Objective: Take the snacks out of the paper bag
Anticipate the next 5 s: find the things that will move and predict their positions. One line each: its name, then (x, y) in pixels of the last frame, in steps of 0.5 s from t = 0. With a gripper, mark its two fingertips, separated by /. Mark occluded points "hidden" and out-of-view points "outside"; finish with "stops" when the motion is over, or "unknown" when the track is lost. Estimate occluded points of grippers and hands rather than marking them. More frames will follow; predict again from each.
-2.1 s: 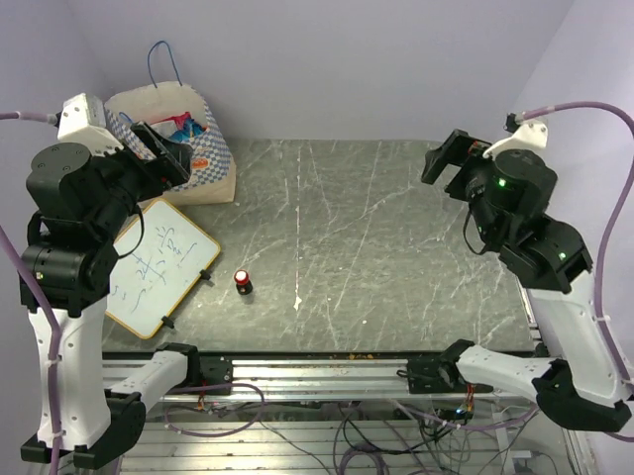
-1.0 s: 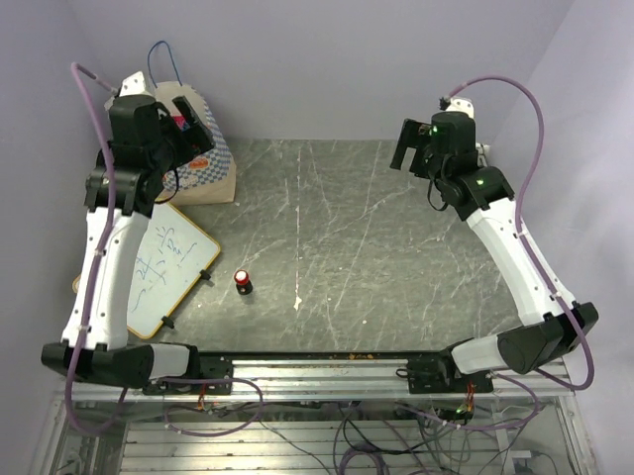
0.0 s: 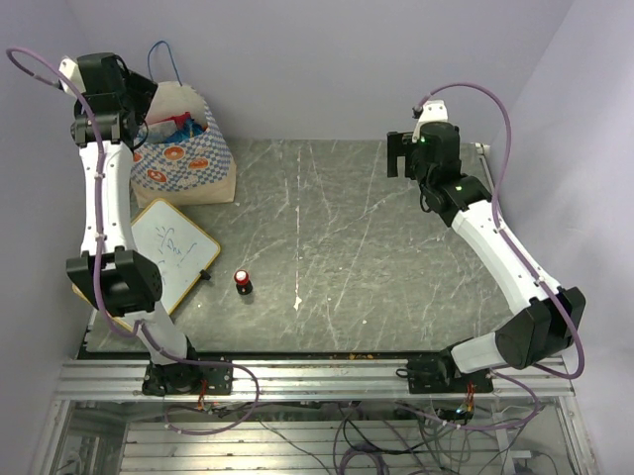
checkered paper bag: (173, 146) (173, 146) (173, 146) (173, 146) (174, 148) (182, 155) (200, 164) (243, 173) (300, 186) (329, 205) (331, 220)
blue snack packet: (185, 136) (185, 136) (185, 136) (185, 136) (185, 136) hidden hidden (238, 153) hidden hidden (335, 227)
red crisp packet: (170, 127) (170, 127) (170, 127) (170, 127) (170, 127) hidden (177, 144) (216, 150) (285, 162) (321, 183) (329, 198)
robot's left gripper: (137, 116)/(150, 86) (116, 126)/(126, 92) (140, 129)/(143, 111) (160, 119)/(160, 119) (188, 115)/(188, 115) (236, 114)/(236, 114) (290, 120)/(290, 120) (342, 142)/(342, 142) (403, 196)/(403, 196) (363, 227)/(363, 227) (301, 232)/(302, 232)
robot's right gripper: (395, 157)/(435, 153) (396, 155)/(436, 151) (396, 156)/(436, 151) (393, 157)/(432, 151) (390, 157)/(429, 152) (385, 158)/(424, 152) (385, 156)/(424, 152) (387, 161)/(426, 160) (406, 175)/(445, 182) (411, 187)/(450, 195) (375, 170)/(411, 173)

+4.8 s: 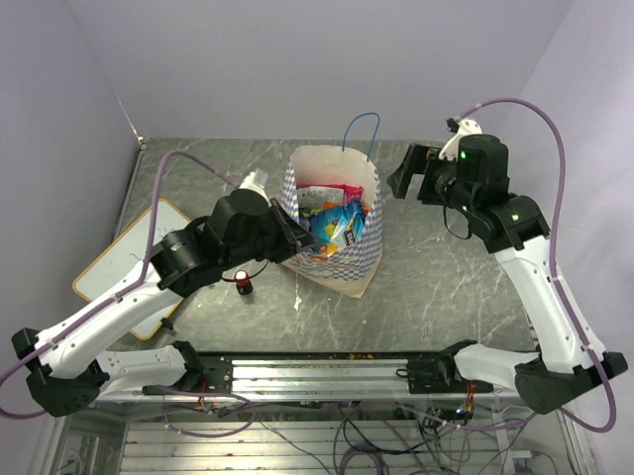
checkered paper bag: (331, 220) (330, 220) (329, 221) (320, 213) (299, 194) (273, 172) (267, 170) (280, 183) (283, 197) stops
blue snack packet: (335, 227) (335, 227) (335, 226) (326, 217) (304, 195) (276, 177) (268, 180) (284, 189) (283, 202) (277, 200) (276, 199)
red crisp packet: (329, 198) (329, 198) (328, 198) (325, 192) (319, 177) (304, 164) (297, 174) (307, 186) (310, 205) (315, 200) (313, 199)
purple snack packet: hidden hidden (300, 228) (294, 216) (281, 187) (264, 159) (261, 155) (283, 164) (284, 171) stops
robot's left gripper: (317, 237)/(317, 237) (287, 226)/(288, 225) (280, 215)/(280, 215) (269, 189)/(269, 189) (249, 125)/(249, 125) (221, 73)/(221, 73) (268, 67)/(268, 67) (317, 96)/(317, 96) (311, 121)/(311, 121) (304, 133)/(304, 133) (302, 136)/(302, 136)
robot's right gripper: (389, 179)/(426, 183) (361, 145)/(395, 150) (351, 129)/(371, 131) (375, 117)/(375, 118) (373, 130)/(373, 130) (314, 155)/(315, 155) (310, 186)/(310, 186) (322, 220)/(323, 220) (305, 246)/(306, 245) (332, 238)/(348, 231) (330, 205)/(360, 194)

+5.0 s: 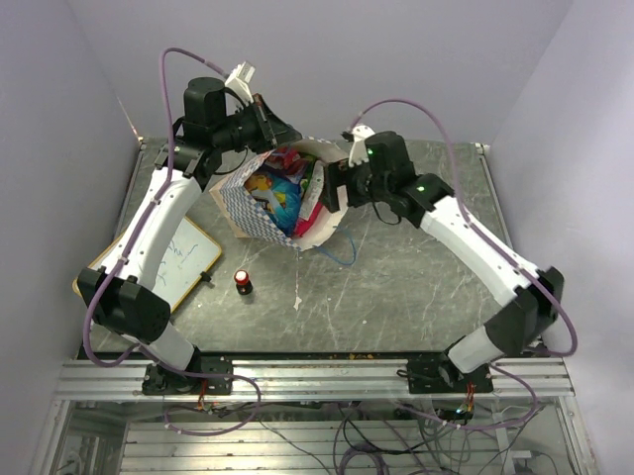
blue snack packet: (275, 199) (275, 200) (274, 199) (273, 197) (290, 203) (370, 185) (424, 181) (414, 162) (431, 185) (450, 211) (450, 211)
robot's left gripper: (302, 136)/(302, 136) (302, 136)/(302, 136) (302, 139)/(302, 139) (302, 139)/(302, 139) (297, 139)/(297, 139) (292, 139)/(292, 139) (294, 143)/(294, 143) (294, 146)/(294, 146) (295, 149)/(295, 149) (297, 149)/(297, 149) (299, 157)/(299, 157)
robot's right gripper: (321, 199)/(350, 188) (292, 190)/(312, 181) (289, 191)/(303, 185) (284, 194)/(290, 192) (301, 186)/(303, 186) (384, 167)/(386, 166) (440, 149)/(442, 149) (414, 136)/(416, 136) (463, 228)/(466, 230) (475, 232)/(481, 238) (426, 182)/(440, 192)

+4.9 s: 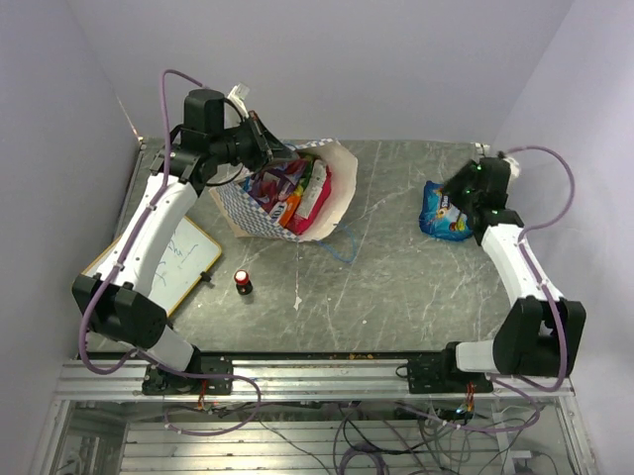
red crisp packet: (312, 198) (313, 202) (312, 203) (312, 205) (312, 206) (311, 204) (311, 201) (313, 193) (318, 186) (370, 196) (468, 220)
purple snack packet: (278, 183) (280, 187) (280, 188) (280, 189) (280, 190) (279, 190) (277, 192) (278, 190) (282, 199) (290, 198) (290, 196)
robot's left gripper: (298, 156)/(298, 156) (304, 157)/(304, 157) (305, 156)/(305, 156) (306, 155)/(306, 155) (305, 160)/(305, 160) (303, 163)/(303, 163) (297, 160)/(297, 160) (287, 155)/(287, 155) (285, 149)/(285, 149) (277, 145)/(277, 145) (271, 145)/(271, 145)
robot's right gripper: (446, 185)/(460, 197) (355, 199)/(371, 197) (313, 212)/(333, 212) (316, 192)/(339, 197) (318, 181)/(340, 189) (322, 183)/(326, 184) (319, 181)/(320, 182) (316, 168)/(316, 168) (313, 153)/(314, 153) (369, 159)/(370, 159) (464, 207)/(465, 206)

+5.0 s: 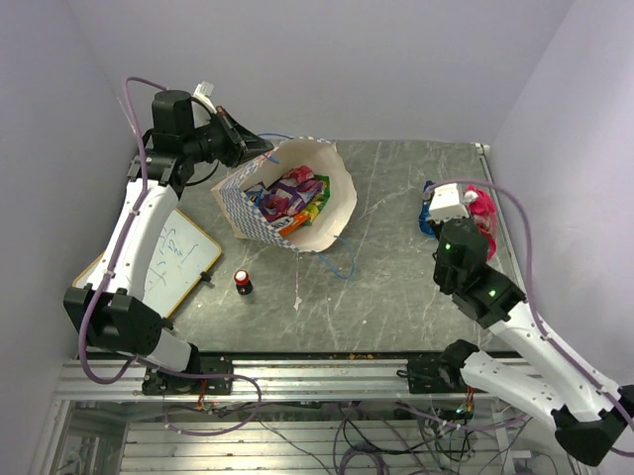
red crisp packet: (477, 222) (498, 260) (422, 276) (410, 294) stops
robot's left gripper: (271, 145)/(271, 145) (273, 140)/(273, 140) (274, 139)/(274, 139) (269, 138)/(269, 138) (266, 143)/(266, 143) (269, 154)/(269, 154) (269, 161)/(269, 161) stops
robot's right gripper: (467, 212)/(468, 212) (504, 251)/(505, 251) (399, 265)/(408, 251) (392, 260)/(415, 233) (360, 233)/(392, 229) (311, 237)/(330, 217) (313, 240)/(313, 210) (309, 220)/(304, 195) (300, 211)/(295, 189) (295, 204)/(294, 197) (295, 201)/(294, 198)

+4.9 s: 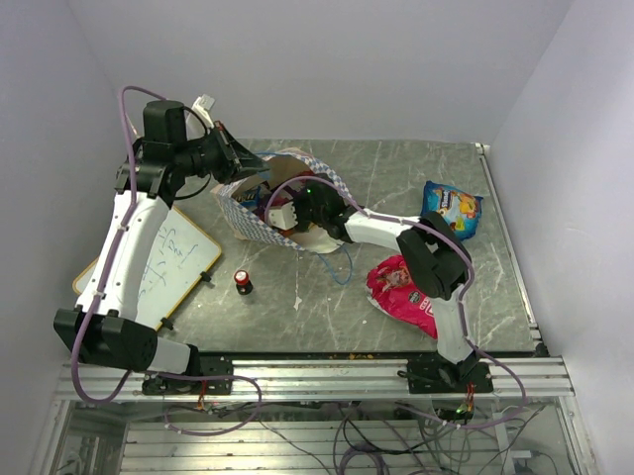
checkered paper bag: (283, 201) (284, 207) (285, 221) stops
purple snack packet: (288, 202) (280, 205) (275, 211) (280, 213) (306, 221) (369, 230) (430, 258) (448, 277) (437, 284) (420, 283) (414, 281)
robot's left gripper: (268, 164)/(268, 164) (266, 164)/(266, 164) (266, 159)/(266, 159) (266, 155)/(266, 155) (267, 148)/(267, 148) stops
robot's right gripper: (295, 201)/(294, 198) (291, 197)/(291, 194) (295, 204)/(296, 202) (293, 211)/(293, 210) (312, 216)/(313, 214) (383, 217)/(384, 216) (440, 239)/(442, 239) (455, 249)/(457, 249) (439, 265)/(440, 265) (400, 277)/(404, 277) (381, 241)/(414, 248)

